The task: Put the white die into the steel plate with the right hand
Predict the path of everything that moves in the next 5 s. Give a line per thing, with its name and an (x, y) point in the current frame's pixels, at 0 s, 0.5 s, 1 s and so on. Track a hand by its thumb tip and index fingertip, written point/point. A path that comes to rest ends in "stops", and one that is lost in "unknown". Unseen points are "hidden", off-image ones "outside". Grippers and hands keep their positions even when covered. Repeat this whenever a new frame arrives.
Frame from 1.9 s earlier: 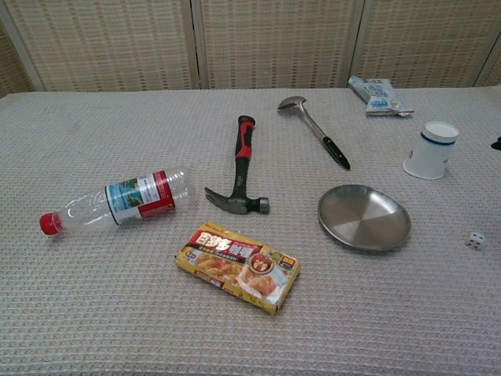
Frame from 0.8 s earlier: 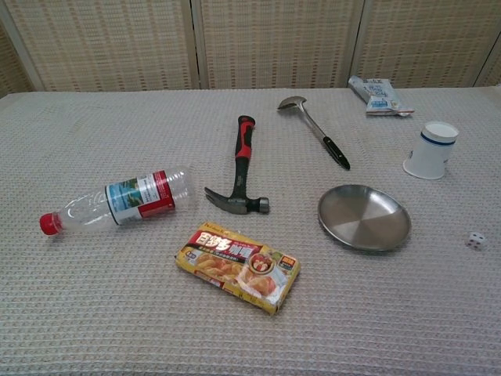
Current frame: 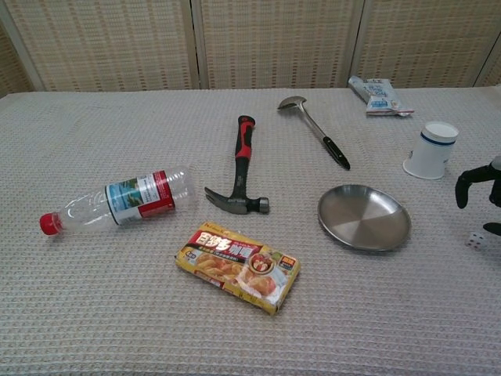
white die: (475, 240) (475, 240) (475, 240) (476, 241) (473, 237) (436, 205) (389, 221) (366, 216) (350, 212) stops
silver and black robot hand: (484, 226)/(461, 206) (490, 242)/(467, 222) (493, 251)/(471, 232) (485, 250)/(465, 232) (478, 244)/(466, 228) (441, 212)/(429, 194) (404, 215)/(386, 188) (416, 181)/(390, 139) (426, 152)/(398, 107) (435, 146)/(413, 110) (445, 155)/(427, 124)

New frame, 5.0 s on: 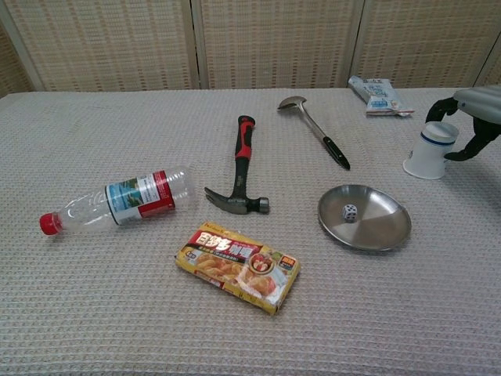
white paper cup with blue stripe: (431, 151) (432, 151) (412, 141) (382, 170) (374, 201) (365, 203) (357, 187) (350, 189) (349, 203) (364, 193) (365, 193)
silver and black robot hand: (445, 156)/(427, 125) (441, 158)/(427, 128) (421, 149)/(408, 119) (395, 177)/(376, 146) (388, 207)/(366, 176) (377, 212)/(356, 178) (369, 196)/(352, 161) (361, 198)/(344, 164) (360, 212)/(343, 177) (375, 203)/(357, 169) (374, 207)/(357, 172)

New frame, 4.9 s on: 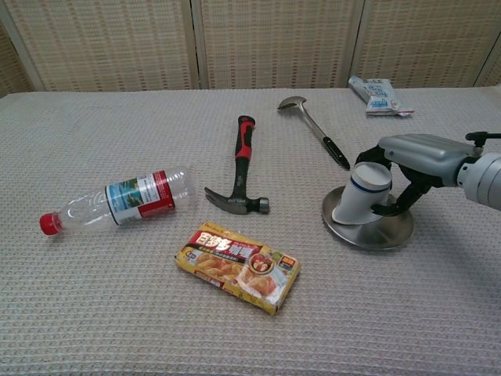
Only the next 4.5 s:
white paper cup with blue stripe: (362, 194) (374, 190) (362, 202) (372, 193) (364, 198) (407, 184) (452, 171) (451, 185) (443, 181) (443, 181)
silver and black robot hand: (372, 208)/(355, 172) (384, 204)/(365, 169) (372, 217)/(354, 182) (382, 207)/(363, 173) (375, 213)/(355, 178) (416, 201)/(398, 166) (460, 189)/(444, 156) (462, 202)/(443, 161) (478, 195)/(449, 123) (499, 188)/(490, 116)

